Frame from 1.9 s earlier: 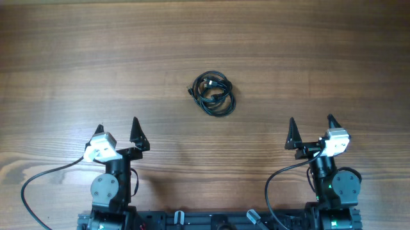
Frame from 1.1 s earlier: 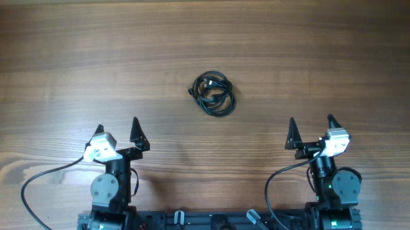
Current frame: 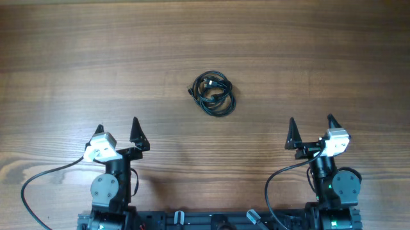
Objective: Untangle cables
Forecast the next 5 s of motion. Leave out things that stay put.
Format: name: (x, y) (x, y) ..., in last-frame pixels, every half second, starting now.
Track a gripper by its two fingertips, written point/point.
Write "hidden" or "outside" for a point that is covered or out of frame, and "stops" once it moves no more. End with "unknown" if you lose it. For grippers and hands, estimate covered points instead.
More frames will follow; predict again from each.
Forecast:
robot's left gripper: (102, 125)/(134, 118) (102, 125)/(134, 118) (102, 125)/(134, 118) (105, 122)/(137, 117) (117, 118)/(149, 120) (142, 97)/(173, 98) (172, 105)/(199, 102) (156, 85)/(186, 77) (187, 88)/(208, 75) (200, 98)/(213, 91) (201, 101)/(211, 95)
robot's right gripper: (293, 118)/(328, 115) (293, 118)/(328, 115) (293, 118)/(328, 115) (285, 130)/(311, 110) (309, 99)/(354, 86) (264, 85)/(286, 90) (248, 98)/(271, 105) (232, 93)/(255, 100) (232, 91)/(254, 98) (232, 94)/(255, 102) (232, 94)/(255, 102)

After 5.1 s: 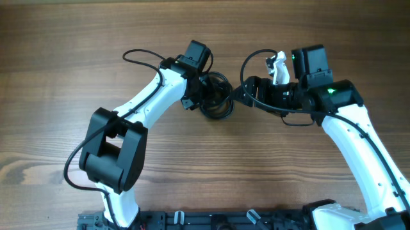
black cable 1: (213, 93) (213, 93) (213, 91) (217, 84) (237, 68) (230, 59) (226, 47) (226, 32) (208, 21) (139, 30) (70, 40)
black cable 2: (215, 96) (215, 96) (215, 97) (217, 99) (226, 104) (229, 109) (227, 110) (224, 111) (220, 109) stops
black cable 3: (215, 96) (215, 97) (216, 98) (217, 100) (227, 106) (230, 108) (228, 108) (225, 108) (220, 105) stops
robot's left gripper: (202, 102)/(212, 97) (194, 102)/(203, 97) (196, 102)/(205, 97) (210, 92)/(210, 92) (233, 62)/(233, 62) (222, 21)/(222, 21) outside outside outside outside outside
robot's right gripper: (232, 94)/(255, 103) (233, 96)/(255, 104) (233, 96)/(255, 104) (233, 95)/(256, 104) (237, 83)/(260, 94) (240, 83)/(264, 96) (240, 85)/(265, 94) (240, 86)/(266, 96) (238, 88)/(263, 97) (238, 89)/(263, 99) (238, 91)/(264, 101)

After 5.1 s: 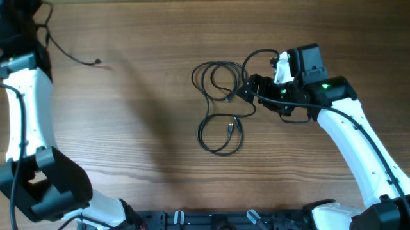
black cable 1: (56, 42) (49, 35) (42, 29) (37, 26) (37, 27) (37, 28) (37, 28) (40, 29) (56, 28) (73, 25) (74, 27)
robot's left gripper: outside (35, 54)/(55, 33) (52, 51)/(66, 36) (52, 54)/(76, 49) (19, 24)/(50, 10) (49, 56)/(66, 35) (50, 58)/(64, 40) (65, 50)/(67, 48) (84, 45)/(84, 45) (90, 20)/(90, 20) (86, 30)/(98, 15)
robot's right gripper: (239, 93)/(264, 103) (239, 93)/(264, 103) (239, 93)/(264, 103) (240, 98)/(265, 108) (240, 97)/(265, 108) (240, 99)/(266, 110) stops

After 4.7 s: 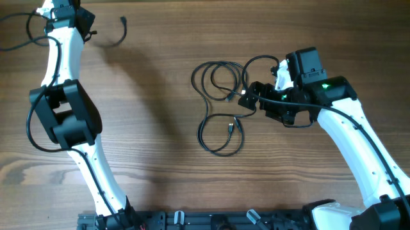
black cable 2: (220, 109) (220, 109) (220, 109) (220, 109) (224, 107) (242, 84) (239, 50) (156, 32) (54, 37) (50, 47) (51, 57)
black cable 3: (220, 105) (220, 105) (220, 105) (220, 106) (223, 106) (233, 105) stops
robot's left gripper: (79, 26)/(83, 19) (118, 35)/(138, 16) (204, 80)/(230, 68) (236, 103)/(260, 91) (252, 96)/(252, 96) (273, 58)/(273, 58) (279, 21)/(280, 21) outside outside (11, 14)/(11, 14) (31, 49)/(29, 41)
robot's right gripper: (241, 102)/(266, 113) (241, 99)/(267, 110) (306, 74)/(331, 95) (311, 83)/(337, 103) (311, 84)/(337, 104) (311, 84)/(337, 104) (310, 86)/(336, 106) (310, 87)/(336, 107) (311, 86)/(336, 106) (311, 83)/(337, 103) (311, 82)/(337, 102)

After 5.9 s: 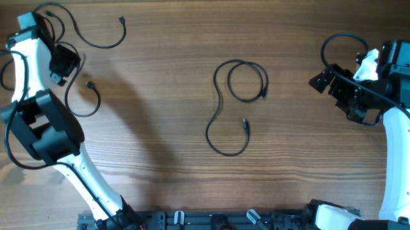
black cable 2: (53, 75) (53, 75) (55, 73) (61, 69) (67, 67) stops
black cable 3: (236, 103) (236, 103) (236, 103) (236, 103) (236, 103) (236, 103) (236, 103) (236, 103) (236, 98) (212, 61) (130, 46)
robot's left gripper: (66, 80)/(76, 67) (56, 109)/(73, 93) (71, 108)/(77, 102) (96, 95)/(97, 95) (108, 86)/(110, 74) (132, 62)/(151, 46) (211, 83)/(231, 85) (214, 96)/(228, 97) (221, 96)/(221, 96) (213, 25)/(213, 25) outside

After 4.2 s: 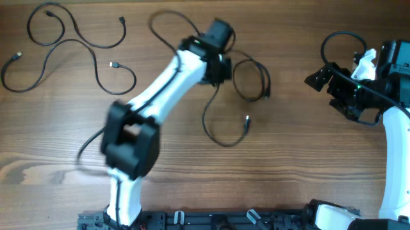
black cable 3: (236, 96) (195, 38) (86, 51) (36, 85) (23, 111) (26, 125) (34, 136) (37, 141) (37, 141) (48, 133) (51, 130)
robot's left gripper: (221, 75)/(221, 75) (185, 5)/(186, 5) (44, 18)/(44, 17) outside outside outside (11, 146)/(8, 115) (37, 137)/(43, 114) (75, 140)/(77, 132) (87, 103)/(87, 103) (92, 89)/(90, 83)

